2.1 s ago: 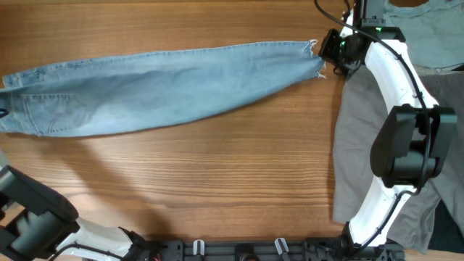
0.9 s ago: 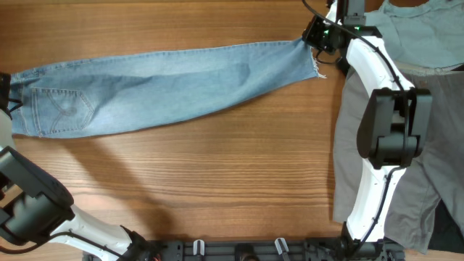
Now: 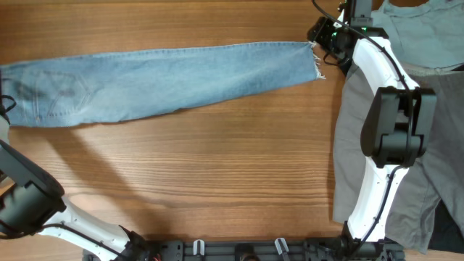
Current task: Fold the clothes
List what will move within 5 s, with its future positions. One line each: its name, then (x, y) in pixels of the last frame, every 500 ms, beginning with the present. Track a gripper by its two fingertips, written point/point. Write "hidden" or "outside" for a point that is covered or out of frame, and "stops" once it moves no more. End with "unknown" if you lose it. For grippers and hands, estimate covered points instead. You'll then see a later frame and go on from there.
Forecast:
blue jeans: (149, 82) (150, 82) (160, 83) (177, 83) (176, 83) (165, 87) (149, 98) (146, 99) (228, 81) (221, 83) (232, 80)
robot's left gripper: outside (21, 124)/(34, 94) (35, 121)/(47, 93) (26, 117)/(41, 87) (38, 101)/(40, 100) (53, 114)/(55, 112) (22, 136)/(32, 121) outside/(5, 86) outside/(16, 73) outside/(12, 77) (98, 106)/(98, 106)
robot's right gripper: (308, 32)/(328, 46) (303, 57)/(327, 72) (318, 71)/(318, 71) (330, 47)/(347, 52) (298, 64)/(305, 65) (306, 47)/(328, 54) (297, 70)/(315, 74) (291, 74)/(292, 74) (366, 36)/(366, 37) (339, 17)/(339, 17) (363, 24)/(363, 24)

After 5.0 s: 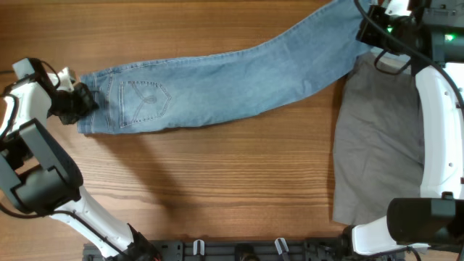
blue jeans: (232, 80) (254, 78) (233, 91) (209, 101) (229, 99) (250, 97) (220, 102) (216, 104) stops
robot's left gripper: (98, 106)/(98, 106) (117, 129)/(117, 129) (93, 103)/(103, 95) (83, 109)/(96, 100) (82, 110)/(96, 100) (82, 110)/(96, 99) (81, 110)/(96, 99) (81, 110)/(96, 99) (81, 110)/(97, 99) (99, 108)/(120, 97) (149, 112)/(173, 107)
robot's right gripper: (363, 24)/(363, 24) (419, 6)/(419, 6) outside (247, 34)/(248, 34) (437, 19)/(439, 19) (351, 20)/(352, 20) (219, 45)/(222, 46) (180, 63)/(184, 63) (143, 83)/(146, 82) (194, 66)/(212, 64) (285, 47)/(308, 50)

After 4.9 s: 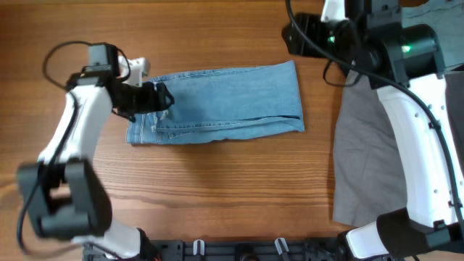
blue jeans: (217, 104) (218, 100) (220, 95) (219, 95) (213, 100) (213, 100) (212, 99) (198, 92) (194, 92) (195, 95) (196, 99)
robot's left gripper: (147, 106)/(172, 101) (162, 113)/(170, 110) (165, 92)/(165, 92) (140, 95)/(168, 87) (152, 106)/(163, 103) (163, 109)/(170, 106) (169, 95)/(169, 95) (154, 52)/(154, 52) (140, 62)/(140, 62) (147, 75)/(148, 75) (146, 74)/(148, 74)
robot's right gripper: (283, 36)/(306, 39) (283, 53)/(307, 56) (284, 68)/(305, 71) (291, 68)/(312, 72) (291, 68)/(312, 72) (291, 69)/(313, 72) (291, 69)/(314, 72) (287, 101)/(294, 102) (278, 103)/(289, 102) (272, 108)/(285, 103) (277, 121)/(277, 121)

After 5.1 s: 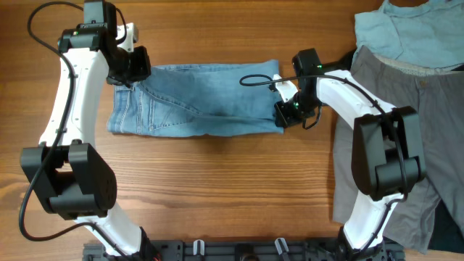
blue jeans: (196, 99) (189, 98) (196, 96) (206, 94) (212, 93) (219, 92) (221, 92) (220, 92) (224, 94) stops
robot's left gripper: (146, 74)/(148, 74) (141, 75)/(153, 72) (143, 78)/(159, 74) (143, 78)/(160, 73) (142, 78)/(161, 73) (142, 76)/(162, 71) (141, 77)/(163, 71) (140, 77)/(163, 71) (158, 84)/(165, 82) (183, 106)/(187, 106) (170, 111)/(179, 109)
robot's right gripper: (277, 125)/(278, 125) (261, 119)/(261, 119) (282, 112)/(282, 112) (289, 113)/(299, 116) (294, 121)/(295, 121) (307, 95)/(311, 96) (306, 96)/(320, 98) (298, 106)/(309, 105) (311, 104)/(314, 104) (304, 101)/(308, 101) (305, 110)/(305, 110)

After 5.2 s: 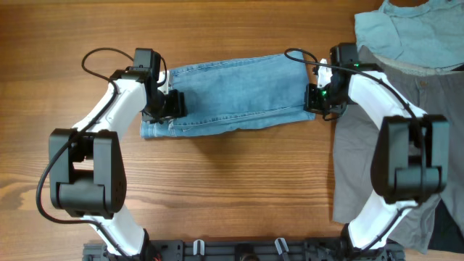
blue jeans: (226, 95) (226, 95) (226, 95) (226, 96) (227, 95) (225, 98) (216, 99) (206, 83) (211, 91) (219, 95) (230, 94)
robot's left gripper: (166, 117)/(187, 113) (166, 102)/(186, 96) (146, 103)/(174, 93) (131, 114)/(160, 102) (143, 115)/(167, 105) (175, 111)/(185, 110) (148, 109)/(150, 108) (173, 78)/(177, 78) (174, 95)/(176, 95) (174, 96)/(176, 96) (191, 77)/(195, 78)
robot's right gripper: (305, 108)/(306, 108) (308, 97)/(310, 98) (289, 95)/(290, 95) (235, 113)/(236, 113) (235, 112)/(236, 113) (236, 112)/(237, 113) (256, 108)/(256, 109) (289, 100)/(290, 100) (246, 69)/(246, 69) (193, 110)/(193, 110) (230, 94)/(230, 94)

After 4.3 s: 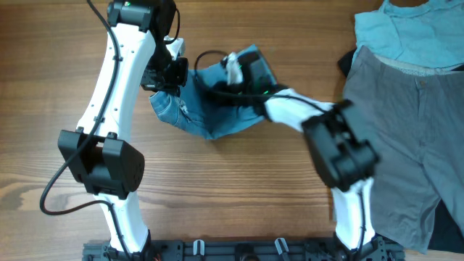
blue jeans: (215, 96) (225, 95) (236, 94) (245, 93) (244, 96) (244, 96) (245, 96) (247, 97) (247, 97) (232, 95) (173, 87)
robot's left gripper: (174, 95)/(176, 95) (181, 80)/(183, 80) (216, 82)/(226, 85) (234, 70)/(246, 73) (240, 68)/(272, 75) (188, 71)/(221, 72) (191, 83)/(224, 82) (207, 96)/(222, 95) (229, 95)/(244, 95) (236, 120)/(236, 120) (132, 91)/(135, 88)
robot's right gripper: (205, 97)/(205, 97) (200, 113)/(200, 113) (282, 78)/(283, 79) (283, 94)/(284, 94) (283, 98)/(285, 99) (294, 65)/(299, 66) (276, 112)/(278, 113) (278, 112)/(280, 113) (295, 75)/(301, 75) stops

